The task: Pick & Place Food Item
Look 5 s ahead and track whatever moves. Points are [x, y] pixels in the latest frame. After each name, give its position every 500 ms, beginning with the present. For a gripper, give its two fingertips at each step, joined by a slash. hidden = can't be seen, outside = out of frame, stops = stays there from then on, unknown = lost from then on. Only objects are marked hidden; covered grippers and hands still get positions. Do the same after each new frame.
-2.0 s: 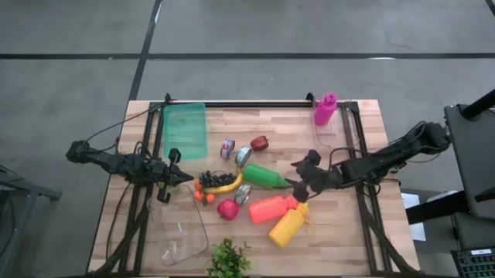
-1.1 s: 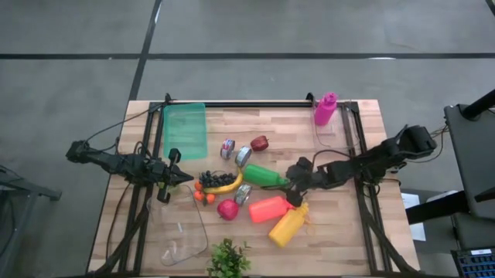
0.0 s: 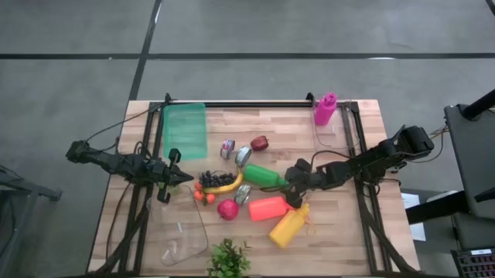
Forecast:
green bottle: [264, 177] [265, 175] [265, 173] [283, 172] [300, 171] [309, 175] [315, 169] [331, 188] [342, 197] [348, 202] [349, 202]
robot's right gripper: [280, 191]/[285, 177] [281, 188]/[284, 179] [282, 186]/[285, 176] [299, 178]/[303, 168] [320, 178]/[325, 169] [322, 180]/[328, 173] [327, 175]/[335, 172] [339, 189]/[350, 188] [347, 195]/[359, 196] [350, 199]/[363, 200] [350, 200]/[364, 201]

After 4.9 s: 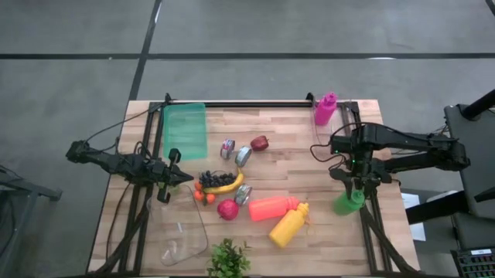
robot's right gripper: [349, 200]/[364, 201] [350, 200]/[364, 201] [348, 200]/[366, 200] [345, 198]/[365, 198] [340, 178]/[357, 178] [338, 177]/[353, 170] [333, 181]/[345, 168] [341, 194]/[352, 180] [346, 198]/[357, 184] [354, 202]/[364, 186] [351, 200]/[362, 184]

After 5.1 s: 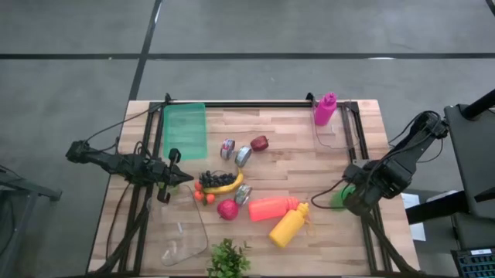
green bottle: [347, 197] [347, 197] [347, 196] [347, 196] [347, 196] [347, 195] [346, 193] [332, 180] [340, 141] [348, 102] [355, 73]
robot's right gripper: [350, 199]/[360, 184] [350, 200]/[359, 186] [351, 197]/[357, 188] [351, 197]/[357, 188] [351, 197]/[357, 188] [351, 197]/[358, 188] [351, 195]/[358, 187] [339, 180]/[348, 173] [333, 146]/[341, 141] [344, 107]/[355, 102] [359, 86]/[373, 85]

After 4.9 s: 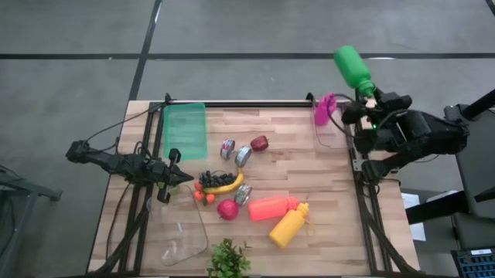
green bottle: [354, 70] [360, 84] [360, 95] [357, 96] [354, 97] [351, 97] [348, 97] [345, 102] [342, 106] [340, 108] [336, 109]
robot's right gripper: [357, 89]/[370, 86] [362, 92]/[375, 91] [360, 100]/[373, 100] [357, 91]/[370, 91] [355, 92]/[366, 92] [351, 90]/[362, 93] [347, 89]/[358, 94] [346, 99]/[357, 103] [341, 99]/[351, 104] [339, 99]/[349, 104] [335, 100]/[344, 106]

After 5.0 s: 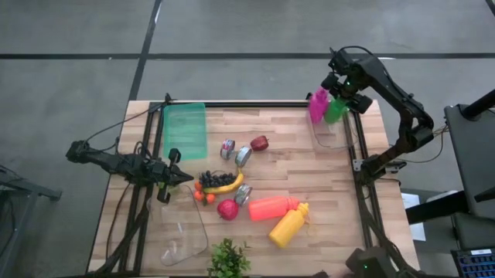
robot's right gripper: [335, 100]/[344, 106] [331, 100]/[339, 106] [329, 99]/[338, 105] [330, 100]/[339, 105] [330, 98]/[344, 106] [330, 96]/[344, 105] [329, 96]/[344, 103] [313, 116]/[329, 115] [287, 142]/[300, 133] [272, 140]/[284, 128] [270, 149]/[279, 134]

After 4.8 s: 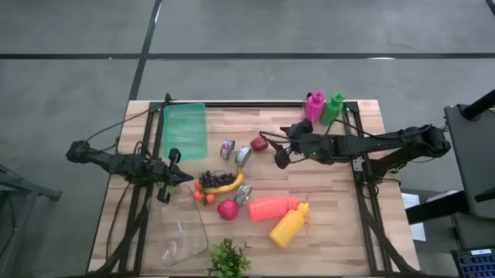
robot's right gripper: [269, 143]/[280, 130] [278, 161]/[285, 145] [289, 178]/[292, 160] [291, 188]/[292, 171] [291, 201]/[290, 185] [289, 210]/[287, 194] [291, 213]/[289, 197] stops

